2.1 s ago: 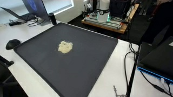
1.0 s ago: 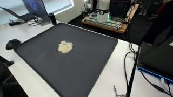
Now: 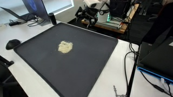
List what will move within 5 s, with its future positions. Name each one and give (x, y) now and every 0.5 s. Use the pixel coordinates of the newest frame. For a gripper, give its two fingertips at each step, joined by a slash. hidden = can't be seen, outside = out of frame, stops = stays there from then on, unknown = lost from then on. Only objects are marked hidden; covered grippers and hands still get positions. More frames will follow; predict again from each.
gripper: (77, 22)/(87, 27) (74, 33)/(84, 37) (67, 40)/(78, 43) (60, 42)/(71, 44) (55, 41)/(65, 43) (54, 41)/(64, 43) (52, 41)/(60, 43) (50, 39)/(55, 41) (49, 34)/(53, 36) (52, 31)/(56, 32) (57, 30)/(62, 31)

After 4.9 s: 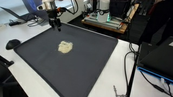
gripper: (54, 30)/(60, 31) (63, 29)/(69, 29) (66, 29)/(74, 30) (70, 32)/(78, 34) (69, 31)/(78, 34) (74, 31)/(84, 35) (75, 34)/(85, 37) (68, 39)/(78, 41) (61, 42)/(71, 44) (60, 47)/(70, 48) (61, 49)/(71, 50)

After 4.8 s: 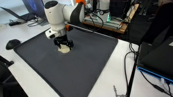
gripper: (61, 48)/(70, 50) (61, 49)/(70, 51) (62, 51)/(68, 51) (65, 51)/(66, 51) (65, 51)/(65, 51) (65, 51)/(65, 51) (61, 49)/(65, 50) (57, 46)/(67, 47) (62, 46)/(73, 47) (66, 47)/(76, 48) (70, 48)/(79, 47)

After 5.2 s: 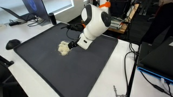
gripper: (70, 48)/(79, 47) (64, 46)/(74, 45) (61, 46)/(72, 45) (53, 45)/(64, 46) (50, 43)/(59, 43) (50, 40)/(56, 40) (50, 40)/(54, 38) (53, 41)/(57, 39) (54, 38)/(59, 35) (57, 31)/(61, 29) (59, 29)/(65, 27)

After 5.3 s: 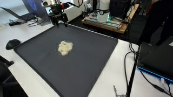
gripper: (59, 28)/(66, 27) (60, 28)/(68, 28) (61, 26)/(70, 27) (63, 25)/(72, 27) (67, 25)/(77, 27) (69, 26)/(80, 28) (74, 26)/(85, 30) (74, 30)/(85, 34) (75, 36)/(85, 40) (71, 38)/(81, 42) (67, 36)/(77, 39)

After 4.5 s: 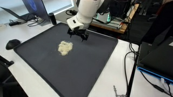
gripper: (71, 38)/(81, 41) (67, 36)/(77, 39) (65, 37)/(74, 39) (68, 36)/(76, 38) (70, 38)/(78, 40) (70, 40)/(78, 43) (68, 42)/(76, 45) (66, 43)/(74, 45) (69, 44)/(72, 45) (71, 45)/(72, 45) (72, 45)/(72, 45)

